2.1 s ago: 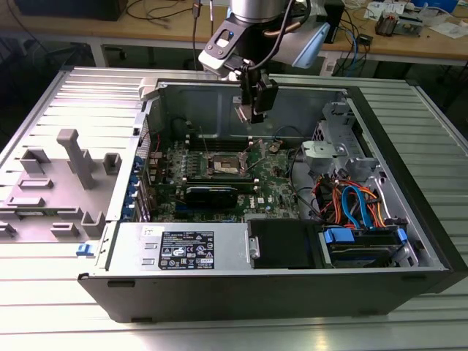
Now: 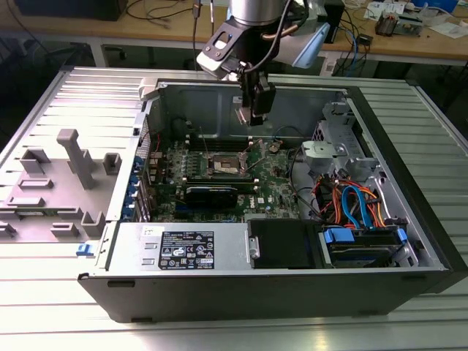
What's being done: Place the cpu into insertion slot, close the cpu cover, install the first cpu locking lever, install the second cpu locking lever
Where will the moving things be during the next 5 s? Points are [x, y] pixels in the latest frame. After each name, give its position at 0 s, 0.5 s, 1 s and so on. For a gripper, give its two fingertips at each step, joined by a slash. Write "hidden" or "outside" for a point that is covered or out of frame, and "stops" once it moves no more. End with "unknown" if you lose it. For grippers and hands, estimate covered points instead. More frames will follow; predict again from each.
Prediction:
silver CPU chip: [249, 117] [247, 120] [244, 122] [242, 124] [241, 127] [239, 128] [238, 129] [238, 129] [237, 130] [236, 131] [235, 133]
gripper: [255, 123]/[248, 108] [253, 127]/[248, 112] [249, 129]/[243, 114] [245, 131]/[241, 116] [244, 133]/[241, 118] [242, 135]/[239, 120] [241, 135]/[238, 120] [240, 135]/[238, 120] [240, 136]/[238, 121] [238, 138]/[236, 122] [236, 140]/[234, 124]

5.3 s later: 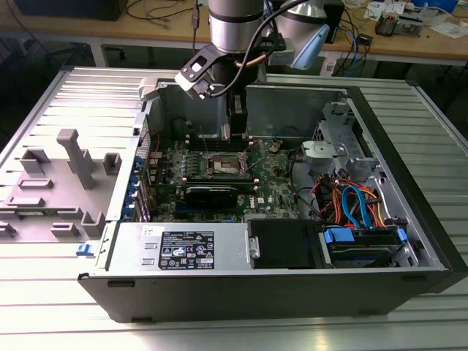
silver CPU chip: [234, 134] [234, 134] [234, 134] [233, 137] [232, 140] [231, 143] [231, 145] [230, 146] [227, 151] stops
gripper: [235, 140]/[234, 125] [235, 141]/[234, 126] [236, 141]/[234, 126] [235, 141]/[233, 126] [234, 144]/[232, 129] [232, 149]/[231, 133] [232, 150]/[231, 135] [232, 152]/[230, 136] [228, 157]/[226, 142] stops

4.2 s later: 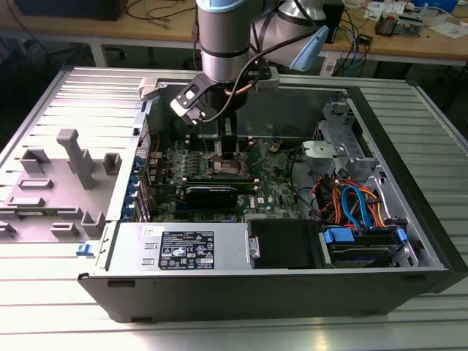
silver CPU chip: [227, 151] [226, 152] [226, 154] [225, 159] [225, 161] stops
gripper: [228, 157]/[226, 142] [228, 157]/[226, 143] [227, 161]/[226, 147] [226, 164]/[225, 150] [226, 167]/[225, 153] stops

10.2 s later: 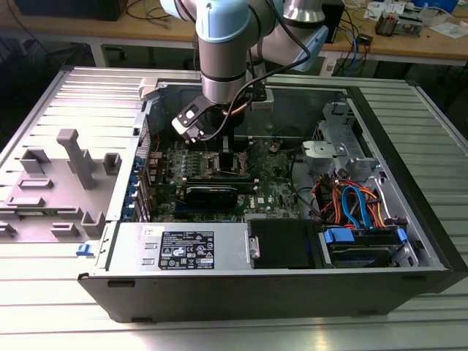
gripper: [226, 172]/[225, 158] [226, 173]/[225, 156] [226, 173]/[225, 156] [227, 173]/[226, 156] [227, 173]/[226, 156] [227, 173]/[227, 156] [227, 173]/[227, 154] [227, 170]/[226, 151] [227, 167]/[226, 151] [227, 162]/[226, 154] [227, 158]/[227, 158]

